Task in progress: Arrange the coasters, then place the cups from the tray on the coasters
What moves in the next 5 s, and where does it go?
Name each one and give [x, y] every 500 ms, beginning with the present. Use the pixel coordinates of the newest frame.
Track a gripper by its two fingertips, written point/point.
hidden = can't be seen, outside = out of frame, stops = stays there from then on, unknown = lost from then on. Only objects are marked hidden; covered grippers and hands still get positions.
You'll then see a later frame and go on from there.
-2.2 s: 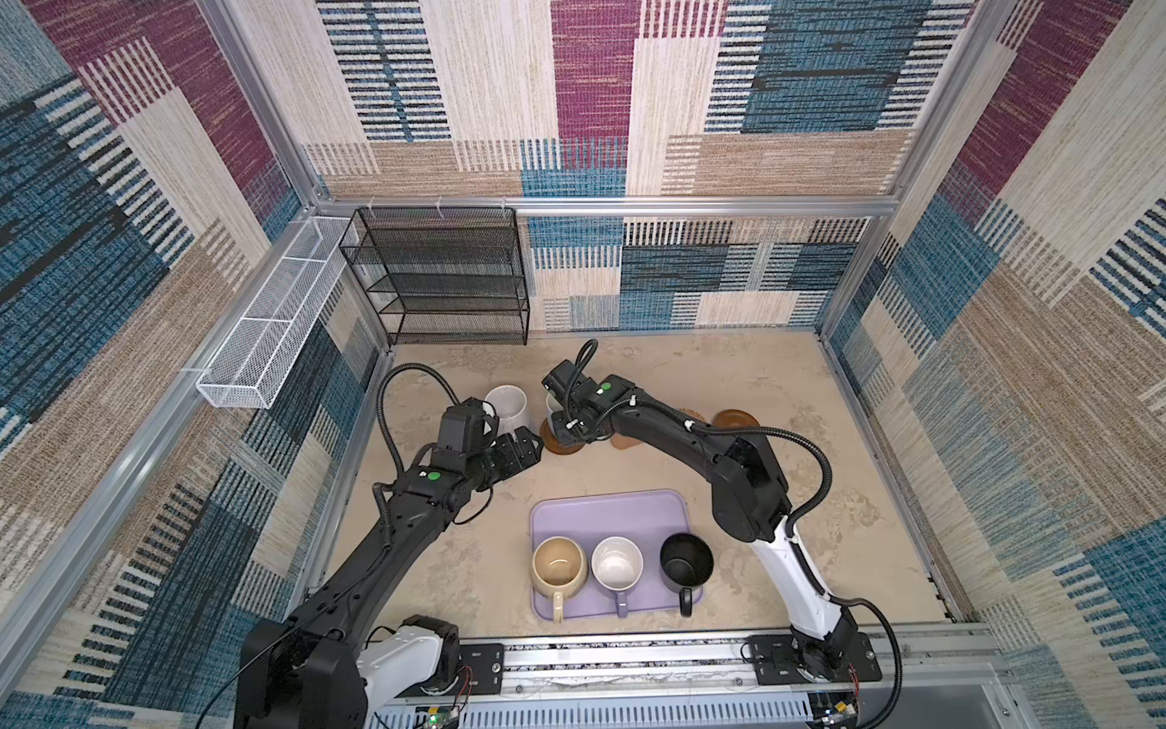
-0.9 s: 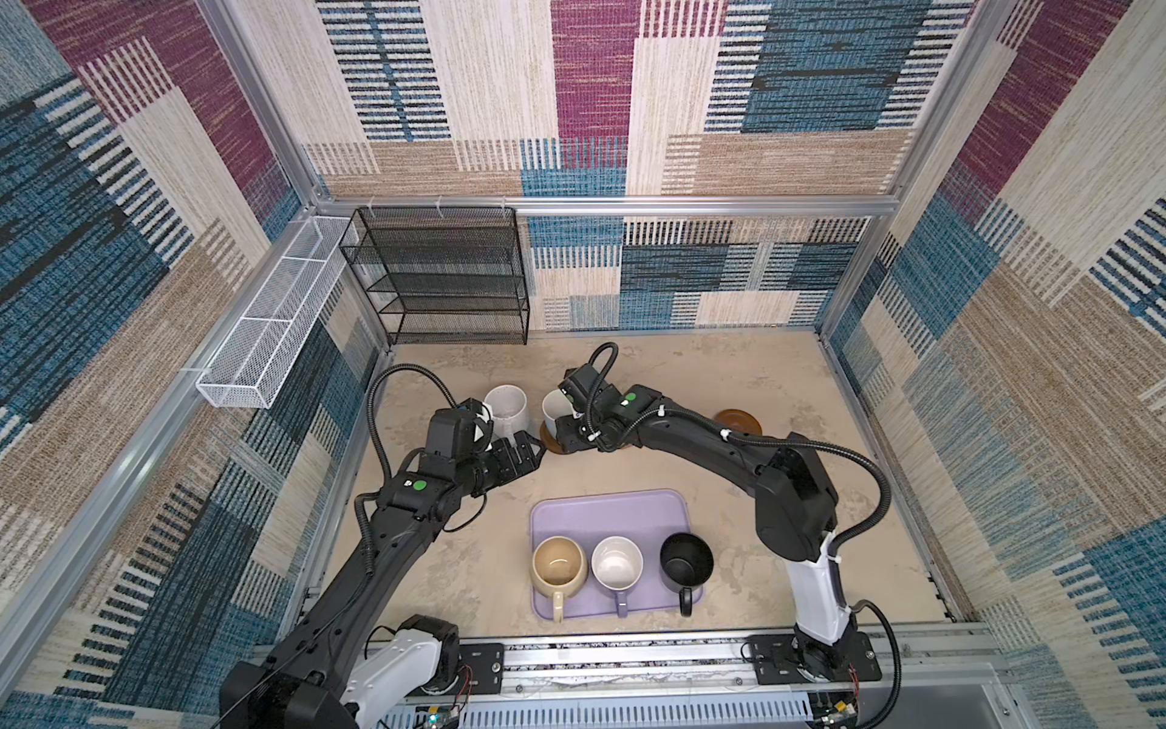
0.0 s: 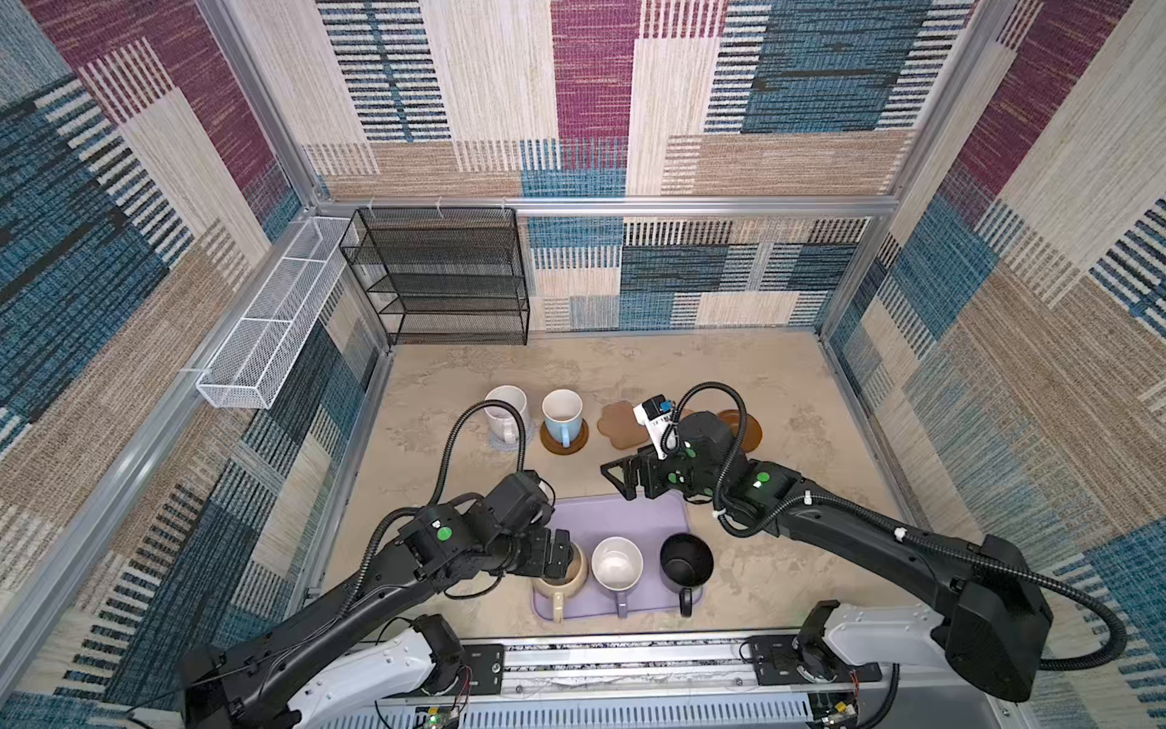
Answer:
tan mug: [557, 569] [557, 569] hidden [563, 558] [562, 552] [561, 534] [580, 490] hidden hidden hidden hidden
robot's left gripper: [520, 551]/[571, 555] [523, 584]/[575, 593] [537, 593]/[567, 599] [550, 597]/[563, 600] [550, 591]/[560, 592] [546, 581]/[555, 582] [562, 526]/[572, 527] [602, 467]/[610, 468] [623, 433]/[631, 433] stops
robot's right gripper: [602, 470]/[637, 453] [624, 473]/[656, 456] [625, 481]/[655, 463] [625, 482]/[655, 464] [627, 485]/[656, 467] [627, 487]/[656, 468] [640, 463]/[664, 447] [665, 426]/[691, 418] [671, 417]/[699, 415] [678, 418]/[709, 419] [677, 419]/[708, 421]

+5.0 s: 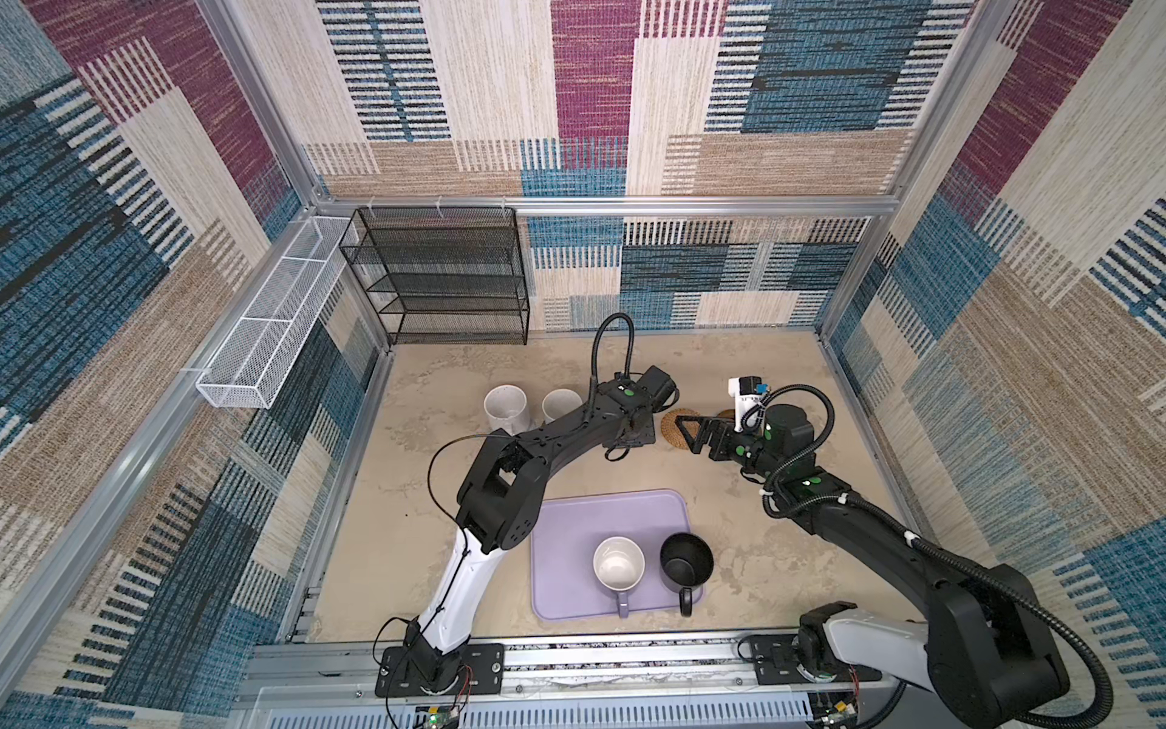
lavender mug with white inside: [618, 567] [618, 567] [618, 567] [618, 567] [618, 567] [618, 567] [618, 566] [616, 558] [610, 542] [602, 535] [598, 524]
robot's left gripper: [622, 436]/[630, 436] [620, 435]/[634, 434] [618, 436]/[637, 434] [594, 434]/[642, 427] [548, 476]/[598, 473] [531, 517]/[579, 514] [534, 525]/[580, 522] stops
robot's right gripper: [677, 419]/[708, 421] [677, 419]/[708, 421] [678, 419]/[708, 421] [654, 437]/[685, 436] [631, 513]/[651, 506] [619, 584]/[636, 577] [621, 612]/[637, 605] [615, 597]/[628, 592] [611, 575]/[624, 569] [606, 570]/[619, 564] [602, 565]/[609, 561]

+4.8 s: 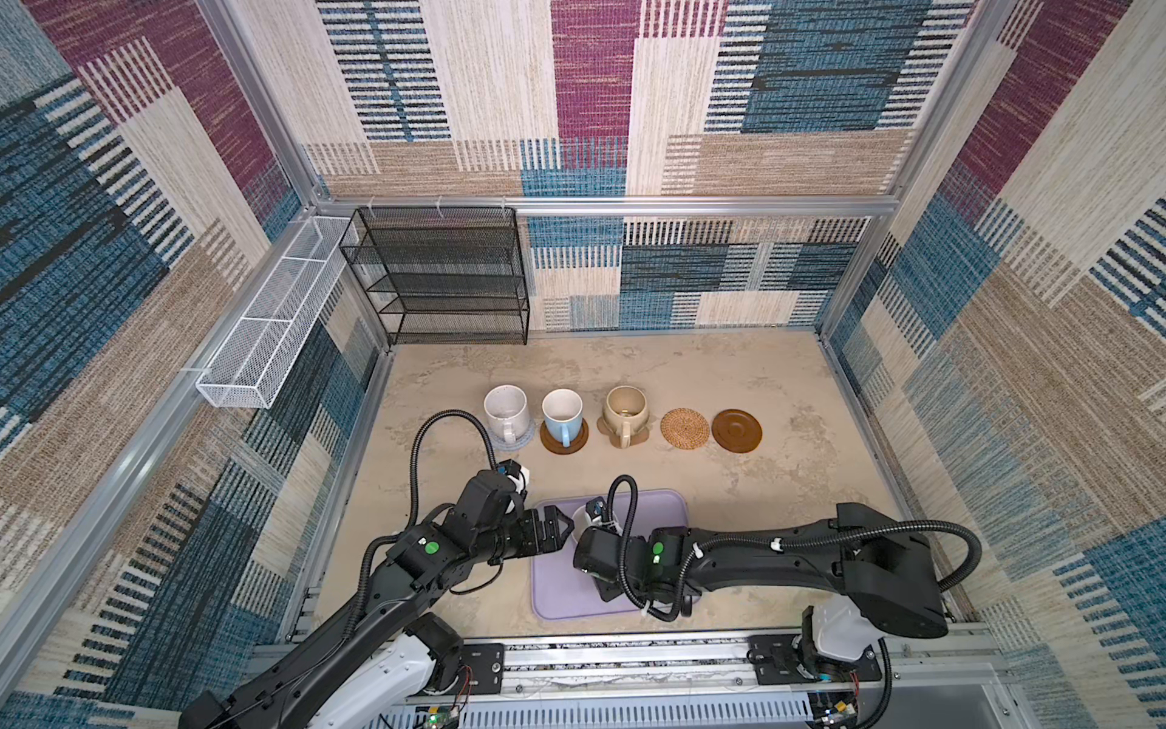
lavender mug with white inside: [598, 530] [599, 512] [645, 465] [683, 424] [696, 405] [691, 408] stops
robot's left gripper: [530, 534]/[572, 525] [537, 524]/[575, 513] [564, 499]/[596, 484] [623, 457]/[657, 443] [645, 432]/[680, 417] [642, 430]/[677, 414] [642, 431]/[677, 415] [641, 432]/[675, 416] [629, 457]/[668, 447] [617, 506]/[659, 501] [623, 514]/[664, 507]
robot's right gripper: [604, 565]/[609, 562] [606, 547]/[613, 544] [631, 504]/[638, 502] [693, 454]/[701, 454] [691, 430]/[698, 430] [687, 433]/[695, 433] [687, 439]/[694, 438] [680, 430]/[704, 430] [683, 451]/[724, 450] [685, 551]/[731, 543] [682, 596]/[725, 582]

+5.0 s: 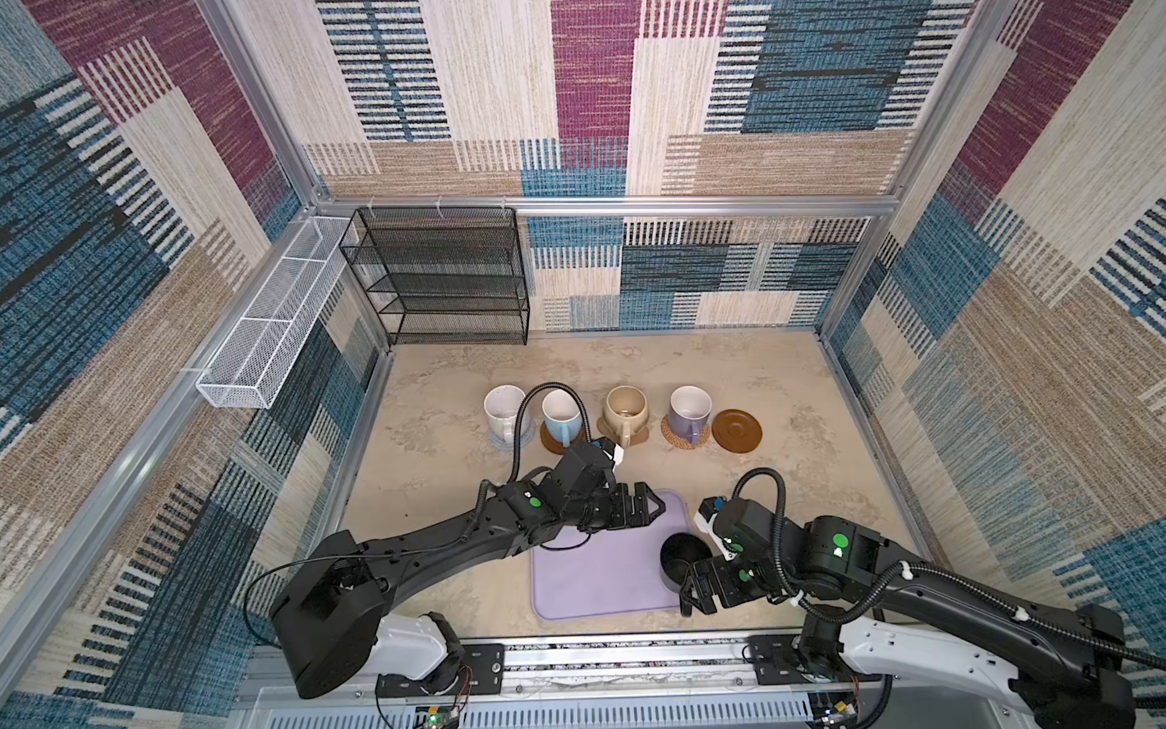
black mug: [685, 565] [685, 559] [682, 545] [676, 535] [677, 525] [686, 488] [713, 428] [744, 397] [749, 402] [747, 410] [745, 413]
robot's left gripper: [623, 514]/[664, 507] [615, 517]/[655, 510] [606, 517]/[646, 510] [605, 519]/[645, 512] [598, 511]/[636, 504] [612, 483]/[648, 475] [641, 446]/[679, 437] [677, 424]/[718, 416] [698, 410]/[738, 400] stops
robot's right gripper: [682, 596]/[725, 582] [676, 601]/[708, 590] [684, 581]/[696, 578] [680, 573]/[686, 571] [679, 564]/[687, 561] [684, 526]/[692, 525] [709, 459]/[717, 459] [740, 424]/[748, 425] [743, 430]/[751, 431] [741, 439]/[748, 439] [740, 439]/[748, 440]

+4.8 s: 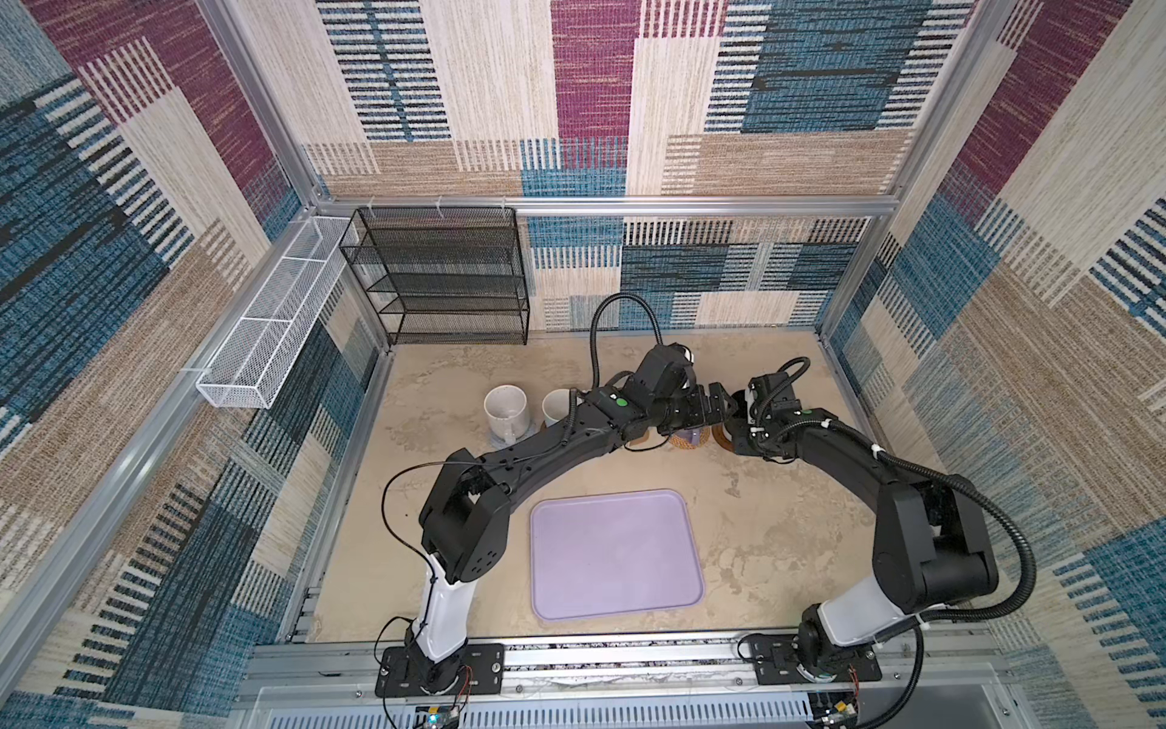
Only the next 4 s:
robot's left gripper: [696, 417]/[737, 406] [696, 419]/[739, 408] [694, 419]/[736, 409] [613, 427]/[659, 423] [447, 449]/[496, 433] [423, 456]/[474, 446] [429, 448]/[475, 445] [439, 435]/[484, 433] [442, 435]/[487, 434]
robot's right gripper: [741, 441]/[748, 441] [740, 437]/[748, 438] [739, 437]/[755, 439] [744, 423]/[780, 429] [768, 400]/[816, 416] [786, 419]/[836, 433] [769, 424]/[817, 431] [753, 427]/[800, 429] [750, 423]/[797, 424]

